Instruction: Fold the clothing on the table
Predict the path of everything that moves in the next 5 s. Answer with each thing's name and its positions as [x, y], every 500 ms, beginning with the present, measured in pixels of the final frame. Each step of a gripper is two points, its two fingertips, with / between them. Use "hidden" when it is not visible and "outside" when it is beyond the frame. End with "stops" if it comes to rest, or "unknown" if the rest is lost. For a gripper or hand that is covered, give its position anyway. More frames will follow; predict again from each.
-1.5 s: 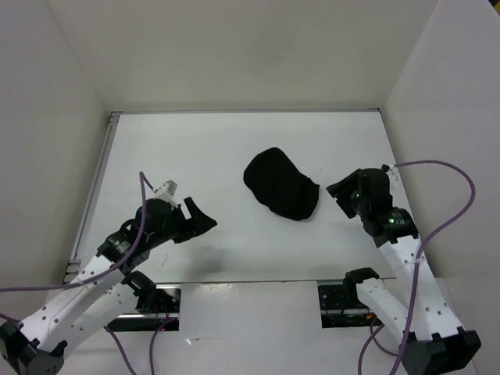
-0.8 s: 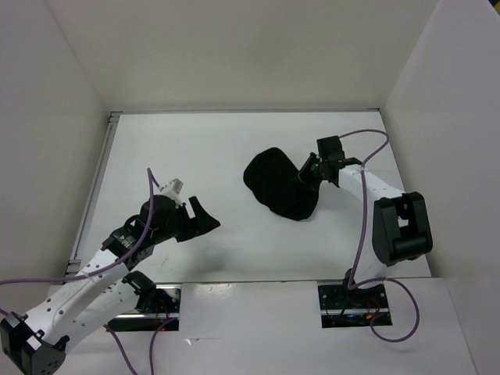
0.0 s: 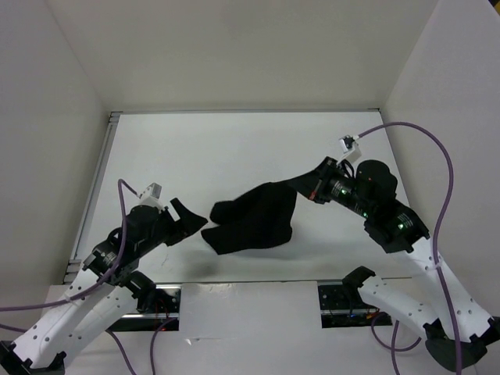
black cloth garment: [255, 219] [261, 208] [267, 196] [273, 185] [276, 185] [278, 185] [271, 185] [250, 186] [247, 188] [244, 190] [242, 192]
robot's left gripper: [190, 228]/[206, 219] [190, 230]/[206, 221] [192, 233]/[207, 223] [193, 236]/[209, 226] [224, 204]/[238, 198] [237, 203]/[248, 198] [244, 195]/[244, 195] [214, 184]/[214, 184] [200, 178]/[212, 170] [199, 202]/[203, 199] [206, 214]/[210, 211]
robot's right gripper: [288, 180]/[288, 180] [277, 175]/[277, 175] [272, 107]/[272, 107] [296, 161]/[303, 166] [298, 150]/[305, 154] [294, 163]/[300, 167] [297, 172]/[301, 175] [286, 197]/[287, 197] [272, 214]/[273, 214] [272, 203]/[274, 203] [274, 205]/[277, 206]

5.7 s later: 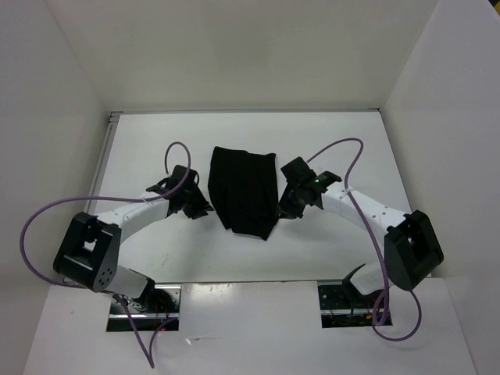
black cloth garment: [244, 191] [245, 191] [245, 190] [248, 189] [256, 186] [253, 196] [249, 205] [248, 207] [248, 205] [247, 203] [251, 200]
robot's left gripper: [208, 213]/[212, 209] [215, 211]/[219, 208] [209, 214]/[218, 208] [222, 210]/[227, 206] [250, 181]/[250, 181] [223, 200]/[223, 200] [208, 208]/[208, 208] [207, 208]/[207, 208] [205, 210]/[205, 210] [206, 219]/[206, 219] [219, 142]/[219, 142]
robot's right gripper: [276, 214]/[279, 216] [276, 215]/[279, 217] [278, 220]/[280, 221] [278, 220]/[280, 222] [281, 219]/[284, 220] [288, 216]/[291, 218] [288, 228]/[294, 232] [277, 236]/[284, 239] [274, 239]/[274, 239] [287, 218]/[287, 218] [296, 148]/[296, 148]

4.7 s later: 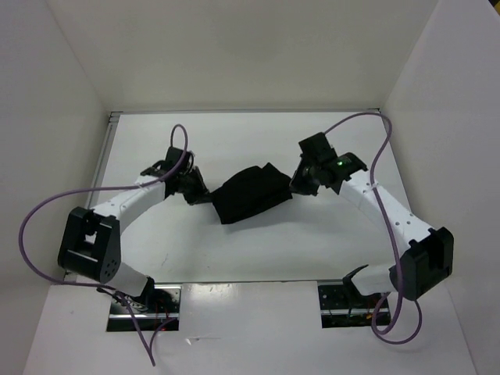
black cloth garment: [251, 193] [251, 205] [251, 217] [251, 217] [251, 217] [250, 218] [248, 218] [247, 218] [247, 218] [247, 218] [250, 209]
robot's left gripper: [214, 200]/[214, 200] [216, 158]/[216, 158] [200, 230]/[214, 222] [198, 243]/[209, 238] [207, 245]/[216, 240] [243, 224]/[243, 224] [222, 237]/[222, 237] [210, 242]/[210, 242] stops
robot's right gripper: [290, 190]/[290, 190] [295, 171]/[295, 171] [291, 244]/[302, 248] [288, 244]/[299, 248] [287, 243]/[297, 247] [289, 234]/[300, 240] [299, 222]/[309, 230] [289, 234]/[298, 238] [277, 249]/[285, 252] [272, 259]/[281, 262] [278, 247]/[278, 247]

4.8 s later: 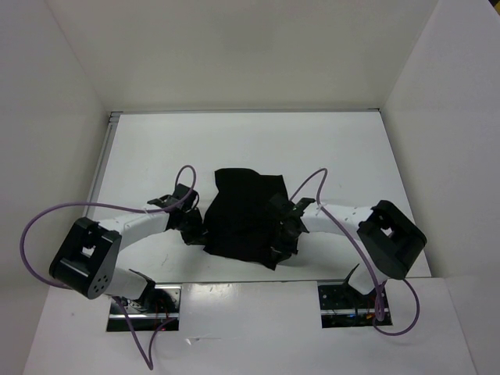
black cloth garment: [247, 218] [254, 199] [261, 180] [251, 251] [263, 202] [262, 213] [259, 227] [259, 227] [260, 222] [260, 218] [260, 210]
robot's left gripper: [209, 243]/[209, 243] [216, 174]/[216, 174] [215, 170]/[215, 170] [198, 216]/[198, 216] [225, 179]/[225, 179] [231, 189]/[231, 189] [217, 207]/[233, 200] [237, 205]/[237, 205] [237, 197]/[237, 197] [220, 168]/[223, 164] [232, 201]/[232, 201]
robot's right gripper: [274, 260]/[275, 261] [284, 174]/[284, 174] [301, 170]/[301, 170] [314, 218]/[314, 218] [295, 175]/[295, 175] [296, 181]/[296, 181] [297, 230]/[303, 235] [293, 216]/[293, 216] [294, 204]/[294, 204] [299, 175]/[300, 176] [295, 213]/[295, 213]

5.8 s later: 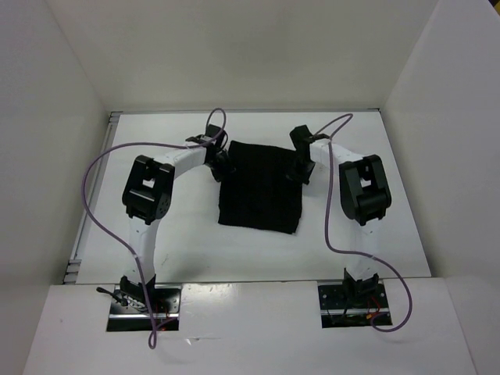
black cloth garment: [261, 187] [254, 181] [251, 178] [251, 178] [252, 178] [252, 178] [255, 184] [260, 210] [266, 213] [269, 212] [270, 210]
robot's left gripper: [235, 183]/[235, 183] [212, 182]/[224, 175] [193, 208]/[207, 199] [197, 214]/[210, 205] [214, 214]/[214, 214] [216, 213]/[216, 213] [219, 213]/[219, 213] [214, 232]/[214, 232] [211, 230]/[211, 230] [223, 210]/[223, 210] [228, 201]/[228, 201]
robot's right gripper: [292, 189]/[292, 189] [299, 179]/[302, 180] [280, 210]/[288, 214] [278, 213]/[287, 217] [278, 215]/[286, 220] [282, 217]/[290, 221] [287, 214]/[287, 214] [279, 248]/[279, 248] [299, 244]/[299, 244] [310, 232]/[310, 232] [312, 223]/[312, 223]

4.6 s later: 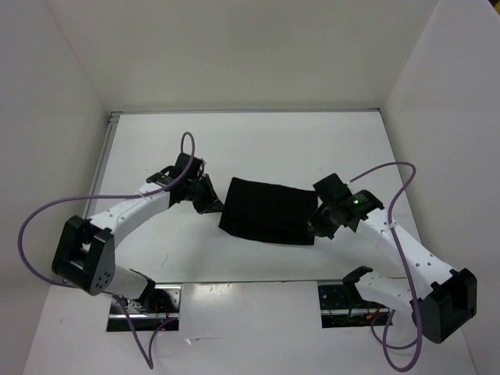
black cloth garment: [270, 212] [271, 209] [276, 205] stops
robot's left gripper: [225, 209]/[225, 209] [229, 200]/[229, 200] [225, 180]/[238, 170] [224, 173]/[234, 166] [238, 186]/[243, 184] [241, 182]/[247, 181] [249, 187]/[250, 187] [250, 187]/[250, 187] [250, 186]/[250, 186] [246, 181]/[246, 181] [239, 188]/[239, 188]
robot's right gripper: [310, 231]/[310, 231] [312, 220]/[312, 220] [317, 182]/[324, 188] [309, 174]/[317, 180] [308, 182]/[316, 188] [311, 188]/[320, 194] [319, 186]/[327, 192] [317, 192]/[325, 197] [319, 193]/[319, 193] [321, 185]/[321, 185] [317, 186]/[317, 186]

